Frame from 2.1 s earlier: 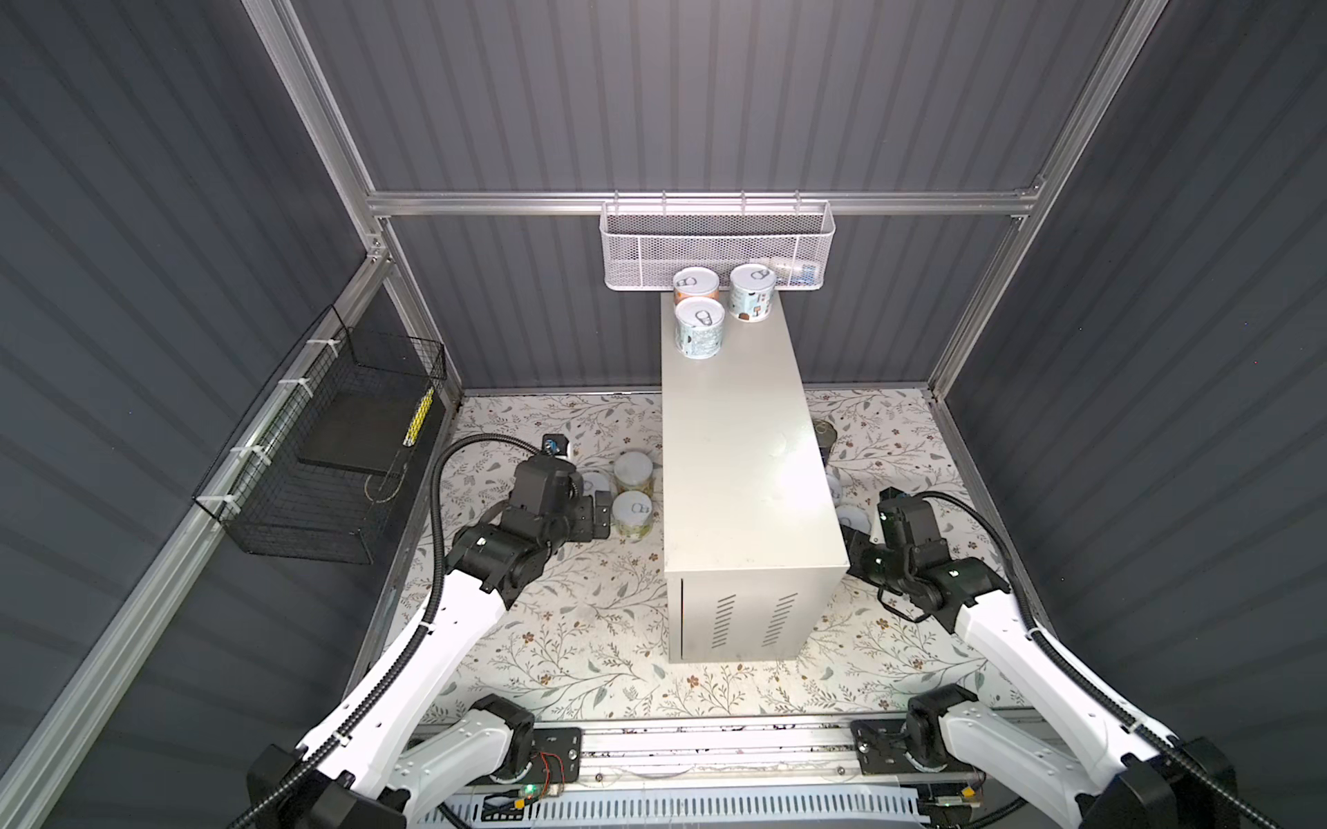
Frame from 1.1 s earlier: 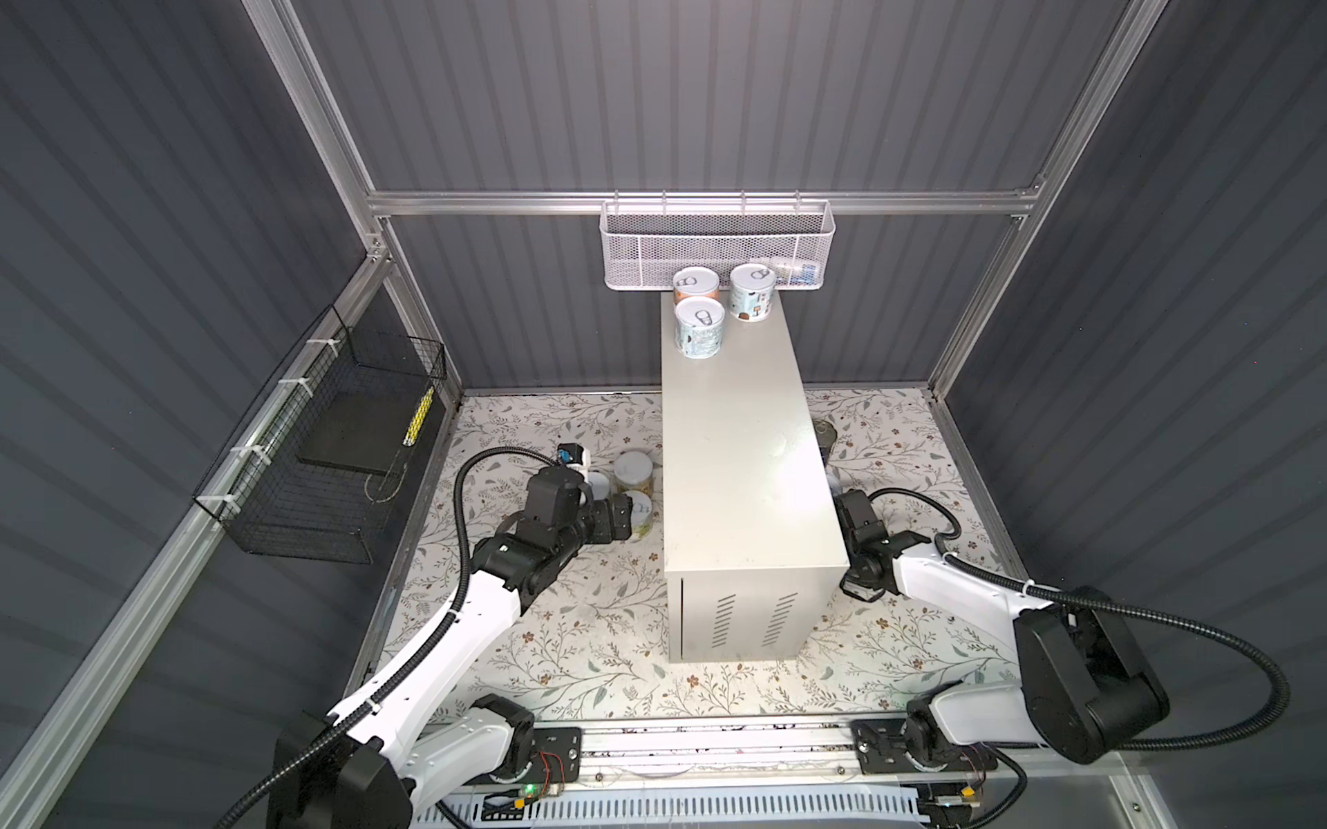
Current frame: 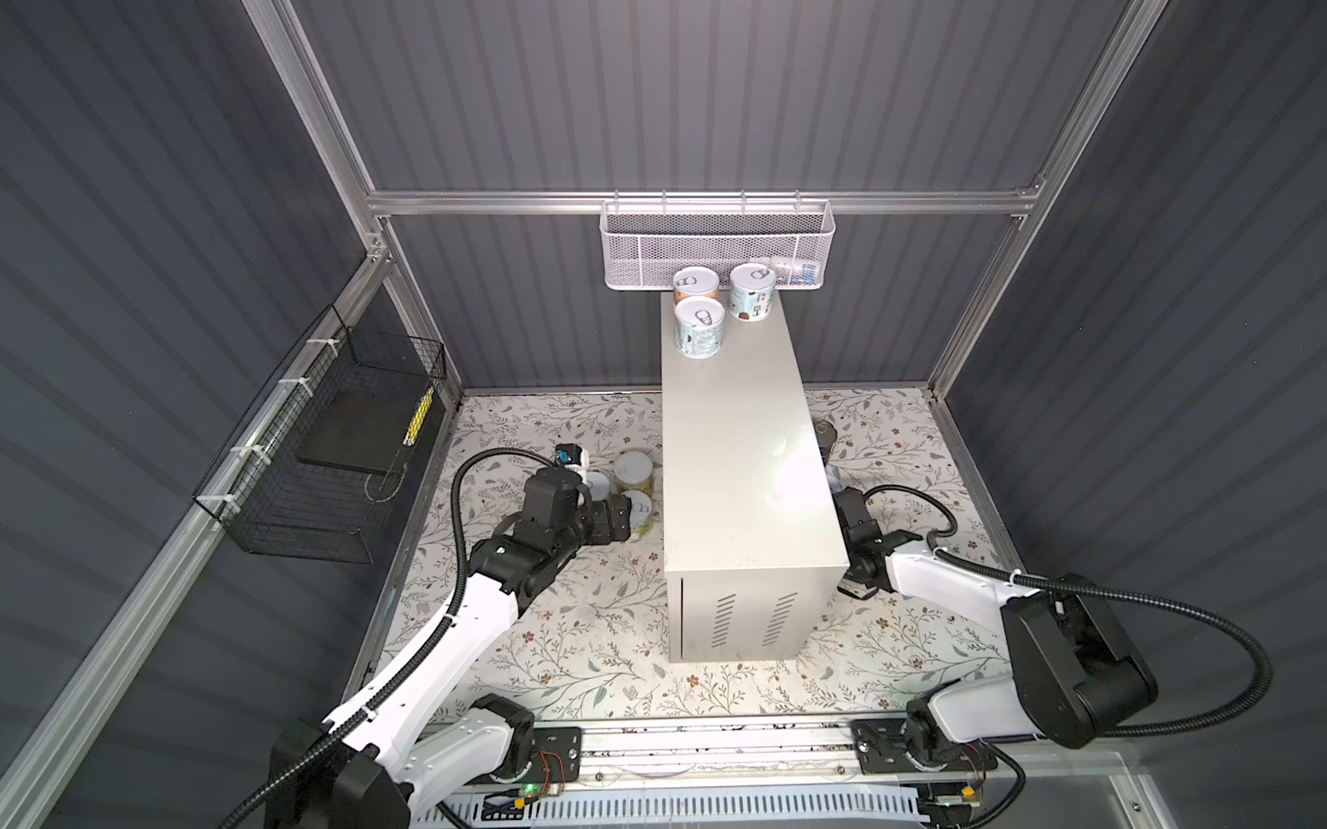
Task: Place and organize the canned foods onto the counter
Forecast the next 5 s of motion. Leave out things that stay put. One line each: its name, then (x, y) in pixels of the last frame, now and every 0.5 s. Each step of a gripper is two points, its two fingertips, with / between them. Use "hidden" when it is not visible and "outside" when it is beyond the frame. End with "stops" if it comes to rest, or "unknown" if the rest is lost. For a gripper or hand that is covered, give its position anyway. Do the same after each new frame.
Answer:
pink-labelled can: hidden (850, 526) (885, 454) (834, 424) (784, 420) (777, 417) (777, 417) (782, 417) (773, 392) (773, 352) (764, 332)
robot's right gripper: (800, 537)/(836, 550) (823, 526)/(863, 534) (853, 449)/(898, 445) (796, 424)/(838, 409) (755, 427)/(796, 409) (747, 421)/(789, 403) (747, 421)/(797, 400) (766, 443)/(808, 428) (759, 410)/(794, 400) (761, 361)/(794, 355) (748, 336)/(780, 331)

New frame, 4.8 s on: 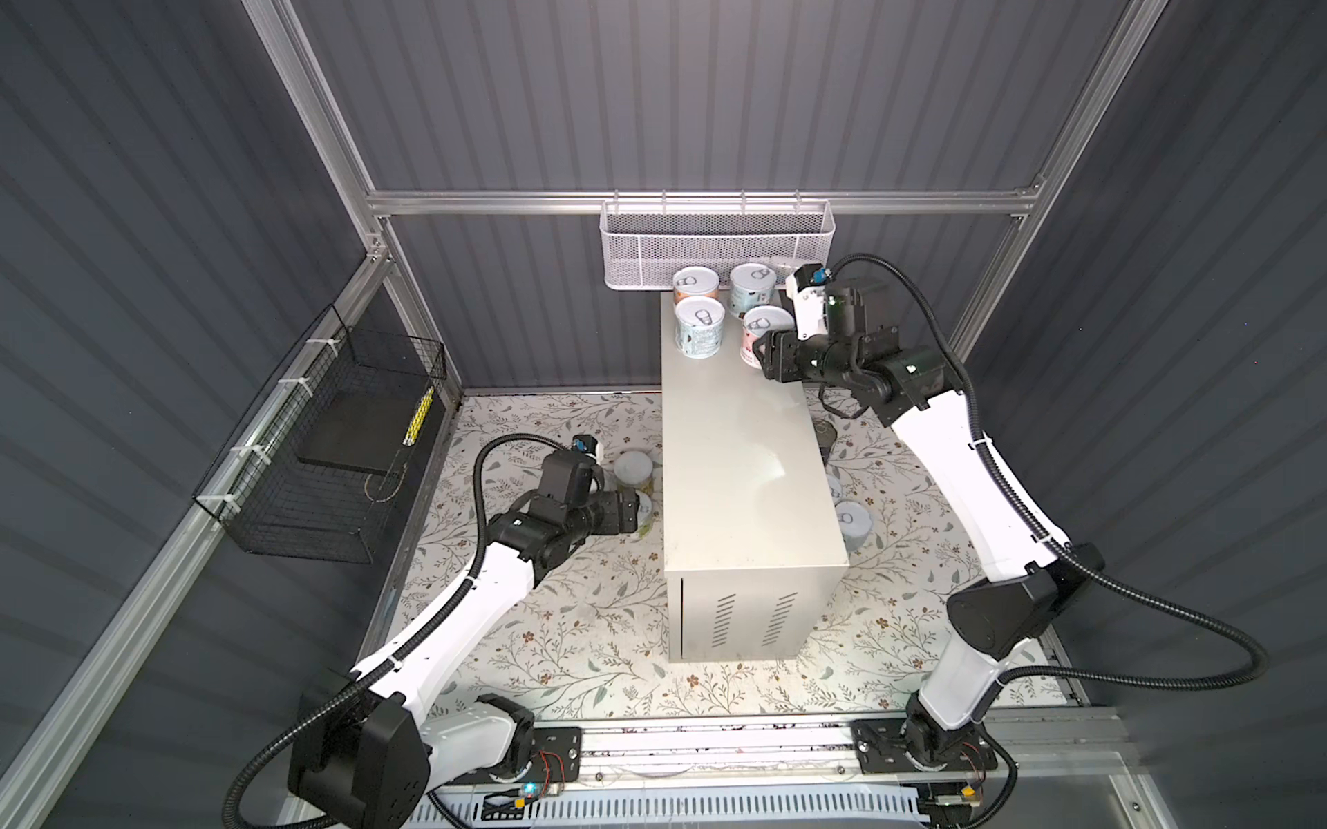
robot's left gripper: (588, 501)/(637, 501) (587, 502)/(636, 502) (587, 502)/(636, 502) (582, 504)/(633, 504) (582, 507)/(634, 506) (577, 520)/(628, 517) (592, 528)/(640, 525) (607, 531)/(653, 530) (615, 526)/(659, 525) (614, 521)/(654, 518) (616, 519)/(652, 516)
robot's right gripper: (754, 344)/(785, 339) (748, 331)/(779, 327) (749, 328)/(781, 325) (752, 354)/(784, 350) (817, 423)/(870, 418) (847, 486)/(899, 496) (833, 498)/(880, 512) (840, 495)/(887, 510) (841, 498)/(888, 513) stops

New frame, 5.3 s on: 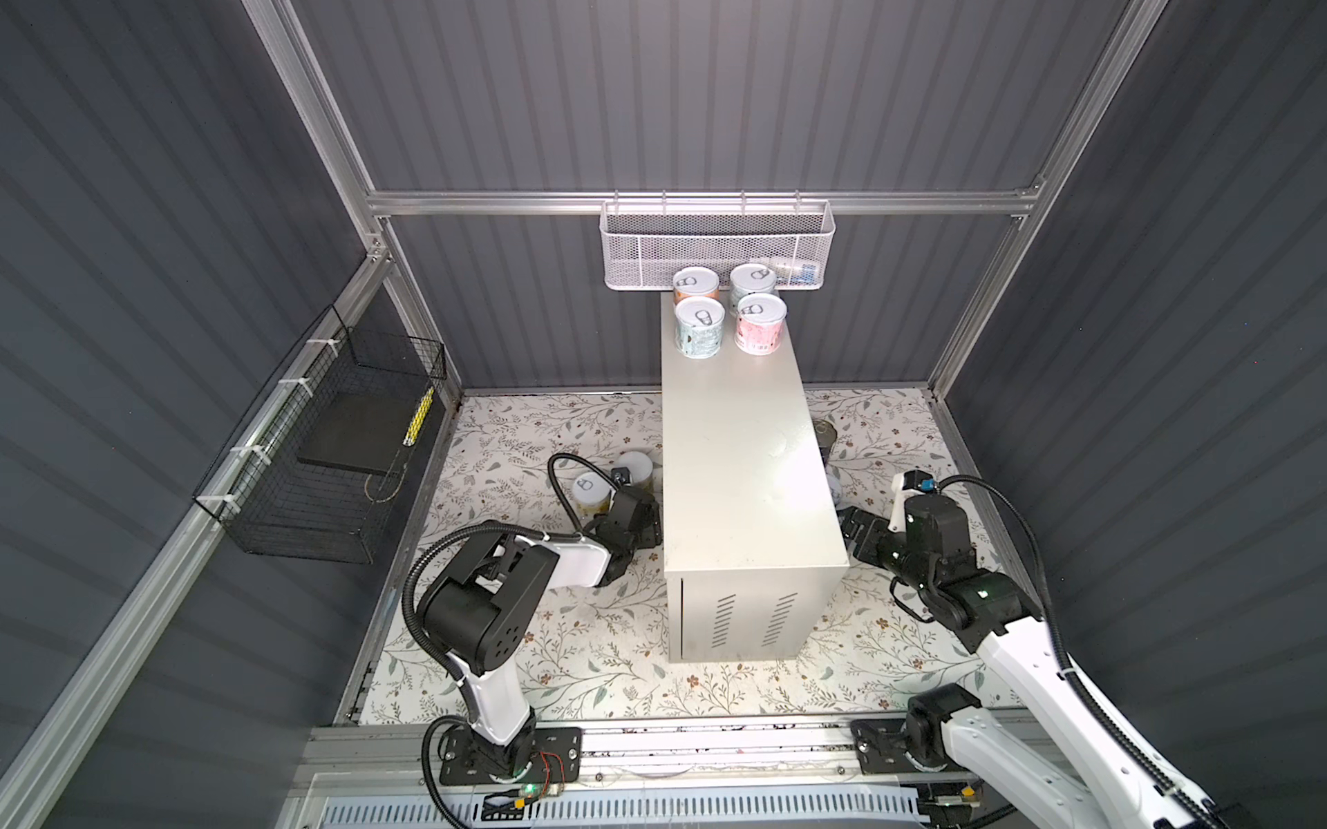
yellow-green-labelled can: hidden hidden hidden hidden hidden (621, 467) (631, 404) (680, 373) (695, 373) (701, 369) (706, 364)
robot's left gripper: (616, 519)/(652, 516) (615, 522)/(651, 519) (611, 538)/(647, 538) (602, 552)/(640, 552) (586, 547)/(627, 549) (594, 460)/(639, 469) (602, 403)/(651, 415) (652, 376)/(699, 391) (669, 380)/(713, 395) (677, 375)/(720, 390) (682, 366)/(726, 381)

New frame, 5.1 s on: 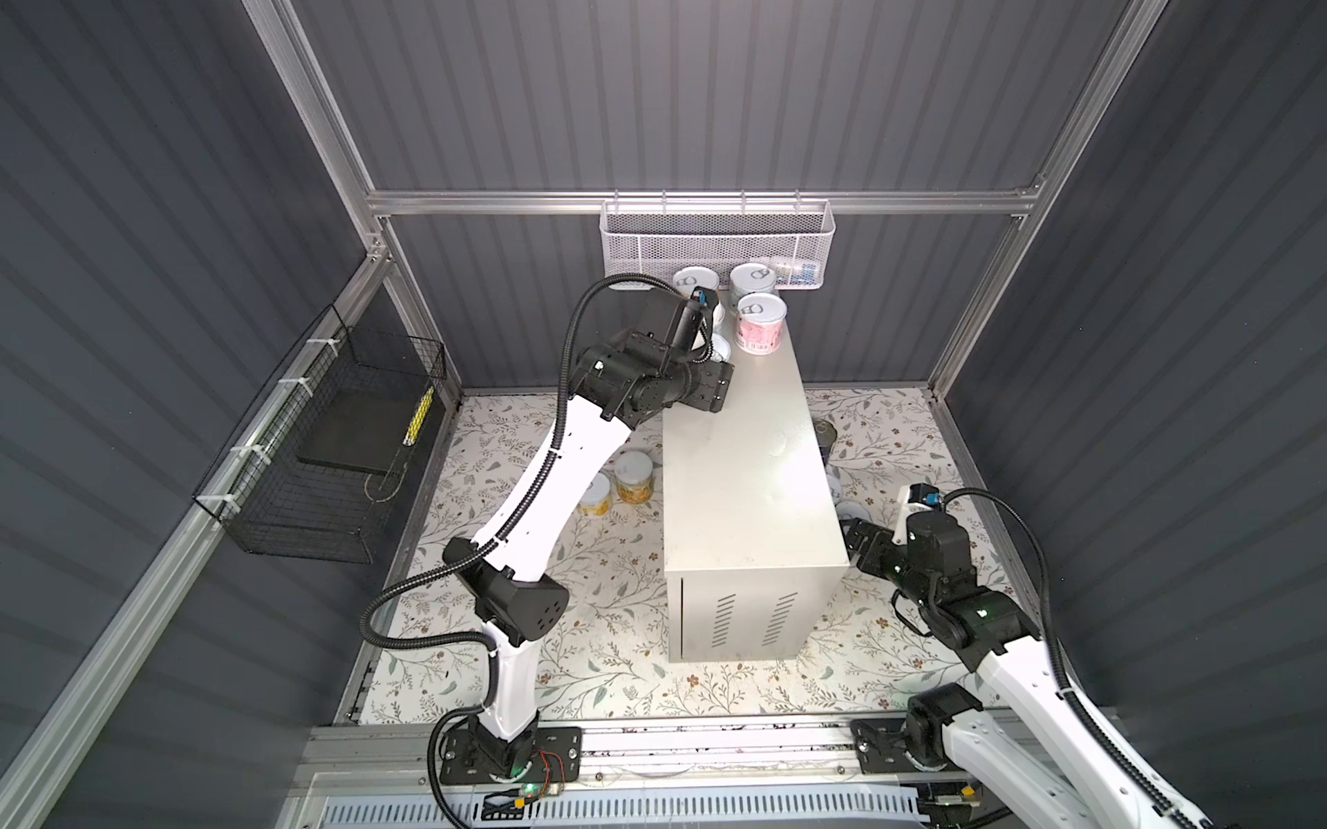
robot's left gripper: (682, 366)/(725, 381) (671, 370)/(727, 390) (664, 379)/(717, 396) (664, 377)/(717, 393) (655, 399)/(711, 419) (564, 442)/(624, 448) (562, 487)/(616, 484) (577, 485)/(628, 481) stops
robot's right gripper: (842, 519)/(888, 534) (840, 520)/(886, 535) (836, 517)/(882, 532) (836, 517)/(883, 532) (844, 519)/(892, 534) (848, 523)/(898, 538) (836, 510)/(886, 522) (829, 509)/(878, 518) (822, 515)/(866, 522) (822, 518)/(859, 525) (822, 520)/(857, 527)

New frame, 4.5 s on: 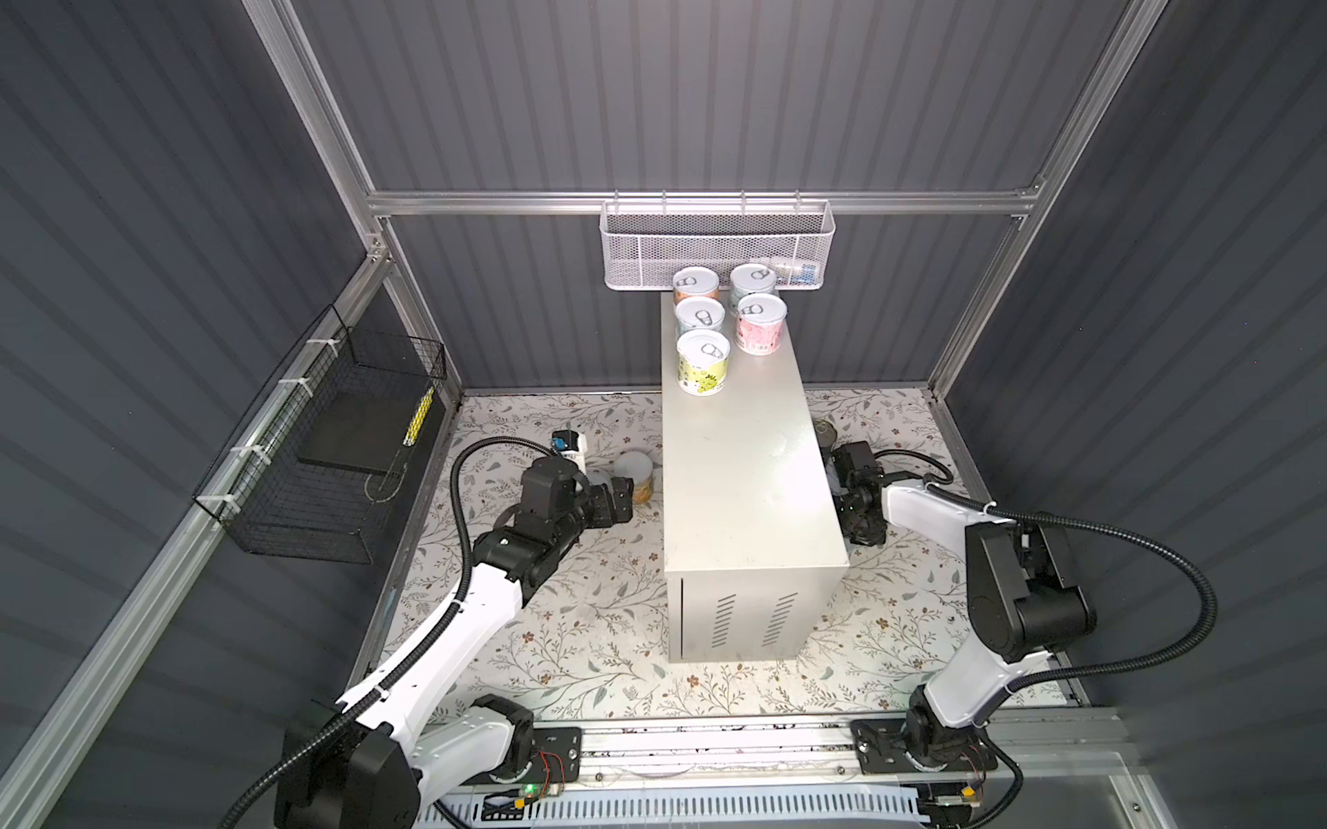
light-blue-labelled can: hidden hidden (856, 481) (833, 434) (806, 390) (786, 391) (776, 390) stops
robot's right gripper: (822, 517)/(859, 525) (821, 519)/(856, 526) (836, 479)/(875, 480) (842, 431)/(883, 422) (780, 395)/(819, 376) (757, 402)/(794, 383) (748, 397)/(785, 378) (745, 396)/(785, 375) (742, 386)/(786, 363) (781, 394)/(826, 372) (781, 417)/(820, 401)

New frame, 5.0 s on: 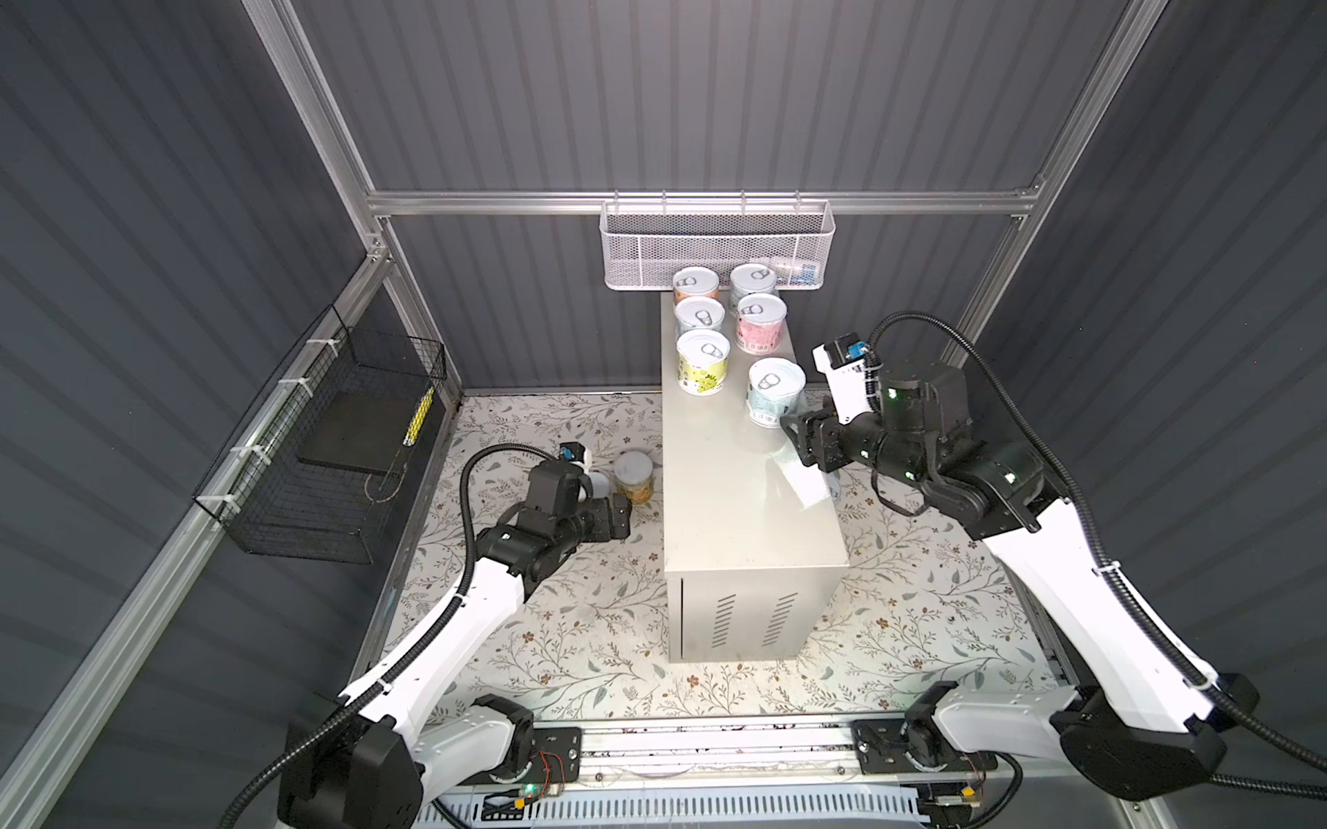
light-blue-labelled can: (773, 392) (773, 380) (773, 368) (770, 358) stops
robot's left gripper: (578, 507)/(630, 505) (578, 507)/(630, 505) (578, 507)/(630, 505) (577, 507)/(629, 505) (569, 505)/(622, 503) (564, 508)/(616, 500) (564, 510)/(616, 504) (566, 516)/(617, 512) (566, 501)/(613, 495) (567, 492)/(610, 486) (567, 493)/(606, 486)
robot's right gripper: (781, 417)/(820, 401) (770, 396)/(808, 383) (762, 378)/(798, 368) (756, 371)/(791, 361) (767, 369)/(812, 357) (848, 411)/(904, 411) (833, 475)/(885, 484) (814, 484)/(862, 492) (821, 475)/(869, 485) stops

